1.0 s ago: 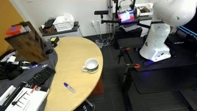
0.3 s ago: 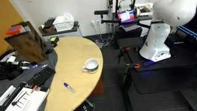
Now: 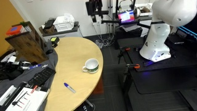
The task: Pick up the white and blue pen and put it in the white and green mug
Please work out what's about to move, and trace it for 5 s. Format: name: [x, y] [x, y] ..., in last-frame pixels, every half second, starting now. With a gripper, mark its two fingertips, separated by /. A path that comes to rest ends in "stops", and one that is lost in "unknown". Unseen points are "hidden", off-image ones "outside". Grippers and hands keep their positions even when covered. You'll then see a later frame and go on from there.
white and blue pen: [70, 88] [70, 88] [70, 88] [70, 88] [70, 88] [70, 88] [70, 88] [69, 88] [67, 83] [66, 75] hidden
gripper: [100, 16]/[95, 21] [83, 50]/[73, 57] [77, 61]/[67, 70] [77, 61]/[67, 70] [77, 72]/[68, 81] [73, 80]/[64, 89] [69, 85]/[64, 91] [68, 86]/[66, 88] [66, 82]/[64, 84] [68, 69]/[66, 70] [77, 62]/[75, 62]

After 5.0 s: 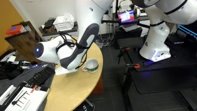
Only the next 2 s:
white and blue pen: hidden [90, 54] [90, 57] [90, 60] [90, 63]
gripper: [77, 62]/[75, 62] [88, 54]/[86, 54] [96, 53]/[95, 52] [95, 58]/[93, 58] [92, 61]/[86, 58]

